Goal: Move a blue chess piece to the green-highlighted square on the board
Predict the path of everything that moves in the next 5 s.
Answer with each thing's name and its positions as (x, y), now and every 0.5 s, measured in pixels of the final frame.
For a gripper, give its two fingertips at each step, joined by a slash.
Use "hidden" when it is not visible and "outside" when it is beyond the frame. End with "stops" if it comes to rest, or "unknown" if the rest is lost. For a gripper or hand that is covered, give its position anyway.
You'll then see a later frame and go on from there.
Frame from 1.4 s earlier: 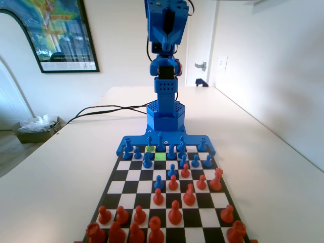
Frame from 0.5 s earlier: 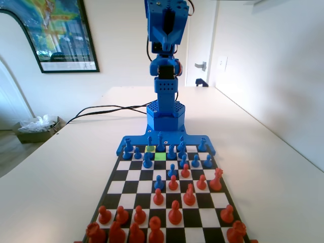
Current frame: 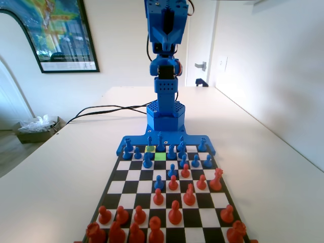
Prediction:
gripper: (163, 62)/(163, 62) (164, 53)/(164, 53) (163, 72)/(163, 72) (161, 106)/(161, 106) (158, 118)/(158, 118) (164, 138)/(164, 138) (169, 145)/(169, 145) (164, 144)/(164, 144) (157, 144)/(157, 144) (153, 142)/(153, 142) (145, 142)/(145, 142)

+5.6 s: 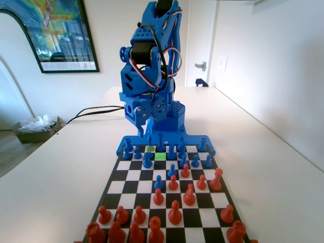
blue chess bishop: (150, 145) (150, 145) (150, 145) (150, 145) (150, 144) (153, 142) (156, 138) (159, 136) (160, 147) (160, 151) (160, 152)
gripper: (144, 146)/(149, 144) (142, 150)/(146, 148) (144, 151)/(148, 149) (148, 152)/(152, 150) (148, 153)/(150, 152) (148, 146)/(150, 146) (153, 140)/(154, 139) (157, 147)/(159, 147) (157, 157)/(159, 157) (158, 158)/(159, 158) (157, 160)/(158, 159)

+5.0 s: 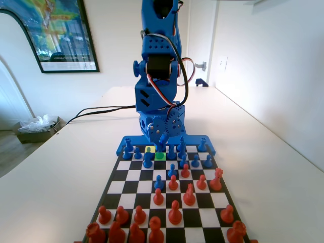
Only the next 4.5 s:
gripper: (157, 160)/(158, 159) (157, 161)/(160, 160) (157, 154)/(160, 153) (159, 144)/(162, 143) (164, 117)/(164, 117) (164, 72)/(164, 72) (165, 71)/(165, 71) (165, 62)/(165, 62) (163, 61)/(163, 61) (163, 61)/(163, 61)

